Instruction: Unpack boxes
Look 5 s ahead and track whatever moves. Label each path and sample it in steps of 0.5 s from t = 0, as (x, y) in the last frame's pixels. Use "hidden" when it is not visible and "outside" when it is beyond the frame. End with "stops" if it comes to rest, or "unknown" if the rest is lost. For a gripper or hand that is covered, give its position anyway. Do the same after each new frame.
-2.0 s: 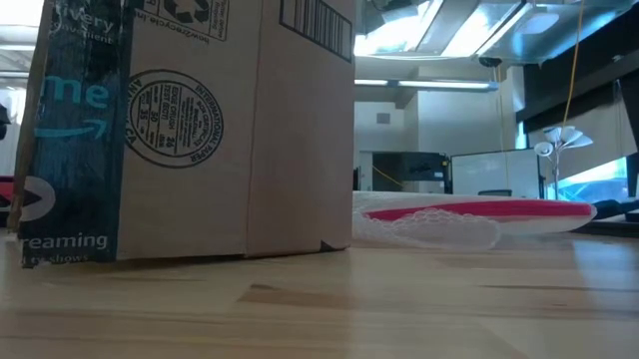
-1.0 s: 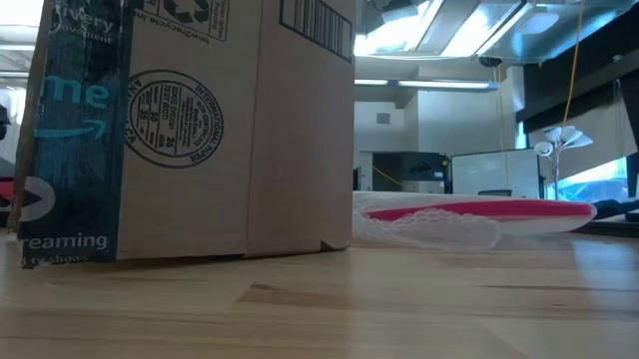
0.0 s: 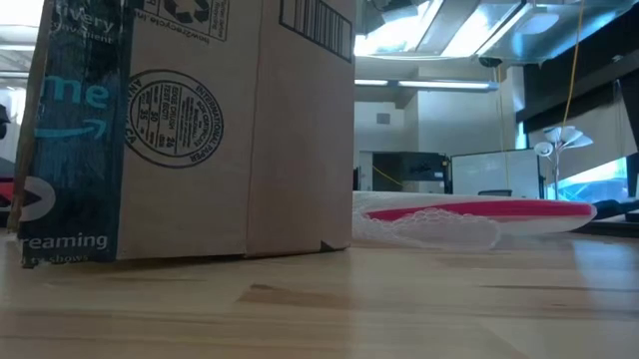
brown cardboard box: (188, 127) (191, 129) (192, 131) (190, 132) (196, 130) (203, 132) (205, 133) (204, 130) (192, 126) (186, 123) (187, 123)

